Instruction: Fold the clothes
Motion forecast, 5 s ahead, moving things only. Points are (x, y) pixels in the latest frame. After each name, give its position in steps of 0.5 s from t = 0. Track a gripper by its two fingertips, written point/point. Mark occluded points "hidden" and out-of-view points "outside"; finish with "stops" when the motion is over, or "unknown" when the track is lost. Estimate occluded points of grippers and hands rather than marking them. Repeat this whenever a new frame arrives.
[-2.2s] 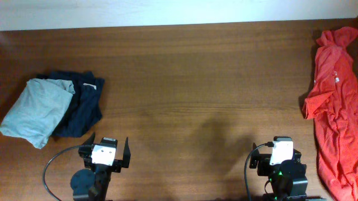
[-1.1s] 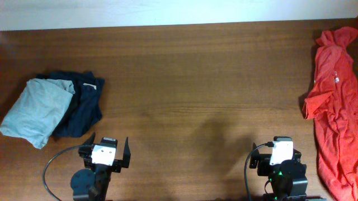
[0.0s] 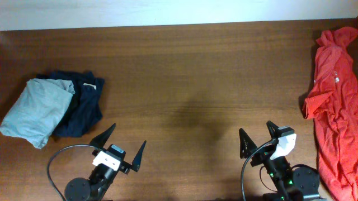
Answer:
orange-red T-shirt with white logo: (339, 130) (339, 130) (339, 130) (339, 130) (339, 130) (339, 125) (332, 108) (300, 106) (291, 112) (272, 123) (246, 123)
robot's left gripper: (114, 124)/(143, 139) (96, 90)/(129, 104) (105, 71)/(132, 77) (107, 71)/(134, 77) (107, 72)/(134, 78) (107, 73)/(134, 78) (107, 73)/(134, 78) (107, 73)/(133, 78) (101, 73)/(129, 78) (80, 73)/(113, 75) (74, 70)/(107, 71)
robot's right gripper: (241, 129)/(267, 122) (246, 105)/(274, 101) (248, 77)/(276, 80) (312, 76)/(329, 92) (306, 91)/(318, 104) (317, 91)/(317, 91) (328, 19)/(328, 19) (257, 24)/(257, 24) (232, 36)/(232, 36) (171, 73)/(171, 73) (143, 110)/(149, 103)

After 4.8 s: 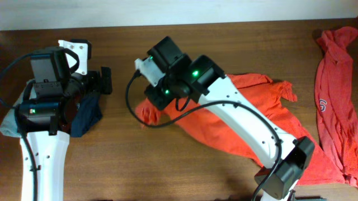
orange-red T-shirt with white logo: (249, 124) (241, 123) (234, 122) (230, 121) (230, 120) (210, 111) (183, 99) (183, 99) (183, 99) (182, 94) (178, 84)
robot's left gripper: (74, 71)/(108, 72) (88, 70)/(119, 72) (149, 76)/(166, 86) (173, 86)/(183, 94) (180, 91)/(180, 91) (147, 61)/(147, 61) (111, 61)/(111, 61) (110, 65)/(110, 65) stops
robot's right gripper: (149, 98)/(151, 96) (152, 103)/(159, 92) (237, 60)/(257, 62) (254, 65)/(273, 71) (254, 66)/(273, 71) (254, 66)/(273, 71) (256, 70)/(277, 76) (257, 108)/(276, 111) (265, 115)/(268, 116) (275, 77)/(275, 77) (274, 48)/(274, 48)

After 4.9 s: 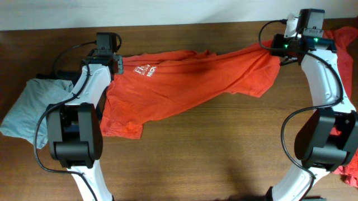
orange-red T-shirt with white logo: (178, 84) (178, 84) (171, 87) (171, 95) (171, 104) (171, 109) (171, 109) (169, 115) (168, 123) (168, 129) (168, 129)
robot's left gripper: (107, 65)/(107, 65) (109, 67)/(115, 67) (135, 83)/(139, 83) (135, 106)/(135, 106) (137, 144)/(137, 144) (139, 103)/(142, 103) (147, 83)/(152, 84) (149, 102)/(149, 102) (140, 140)/(140, 140) (154, 81)/(160, 83) (165, 82)/(176, 88)
robot's right gripper: (275, 46)/(275, 46) (275, 54)/(275, 54) (259, 79)/(259, 79) (259, 77)/(259, 77) (262, 76)/(262, 76) (263, 76)/(263, 76) (263, 77)/(263, 77) (263, 78)/(263, 78) (263, 80)/(263, 80) stops

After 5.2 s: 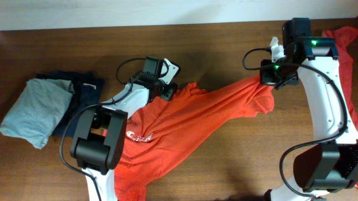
orange-red T-shirt with white logo: (168, 129) (168, 129) (168, 129) (169, 128) (170, 127) (169, 115) (169, 101) (164, 98) (152, 106) (149, 109) (148, 109)
robot's left gripper: (167, 83)/(177, 89) (168, 84)/(176, 90) (167, 82)/(176, 89) (169, 85)/(176, 93) (172, 88)/(172, 88) (140, 32)/(140, 32) (110, 31)/(110, 31) (82, 32)/(82, 32) (77, 45)/(77, 45) (77, 45)/(77, 45) (77, 42)/(77, 42)
robot's right gripper: (264, 81)/(265, 81) (264, 81)/(265, 81) (264, 81)/(265, 81) (264, 80)/(265, 80) (264, 80)/(265, 80) (269, 79)/(270, 79) (283, 78)/(283, 78) (262, 76)/(262, 76) (239, 97)/(240, 97) (234, 94)/(241, 95) (241, 89)/(252, 91)

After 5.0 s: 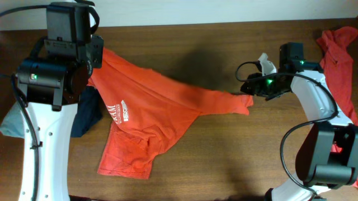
orange-red T-shirt with white logo: (148, 109) (145, 110) (145, 110) (145, 110) (145, 110) (145, 110) (149, 106) (154, 98) (160, 91) (162, 104) (164, 121)
robot's left gripper: (77, 42)/(77, 42) (76, 41)/(76, 41) (76, 41)/(76, 41) (77, 40)/(77, 40) (77, 39)/(77, 39) (77, 39)/(77, 39) (81, 39)/(81, 39) (80, 37)/(80, 37) (54, 26)/(54, 26) outside outside
robot's right gripper: (241, 89)/(251, 91) (226, 110)/(227, 110) (226, 88)/(227, 88) (223, 109)/(223, 109) (218, 100)/(224, 99) (208, 97)/(218, 93) (214, 101)/(214, 101) (231, 79)/(231, 79) (287, 64)/(288, 64) (337, 73)/(337, 73) (338, 78)/(338, 78)

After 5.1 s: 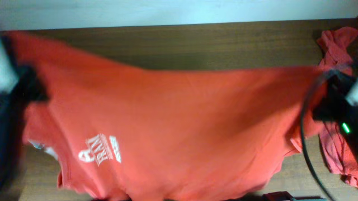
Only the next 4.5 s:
orange-red T-shirt with white logo: (165, 124) (185, 107) (184, 99) (184, 99) (184, 99) (184, 99) (184, 99) (185, 99) (186, 97) (187, 97)
robot's left gripper: (17, 34)/(17, 34) (114, 16)/(114, 16) (93, 21)/(111, 25) (103, 44)/(125, 49) (121, 68)/(136, 70) (125, 77)/(139, 79) stops
robot's right gripper: (325, 69)/(326, 70) (260, 40)/(260, 40) (271, 46)/(294, 49) (261, 73)/(273, 75) (246, 73)/(259, 75) (260, 56)/(272, 60) (257, 59)/(267, 65) (264, 60)/(264, 60) (281, 30)/(281, 30) (275, 41)/(291, 48)

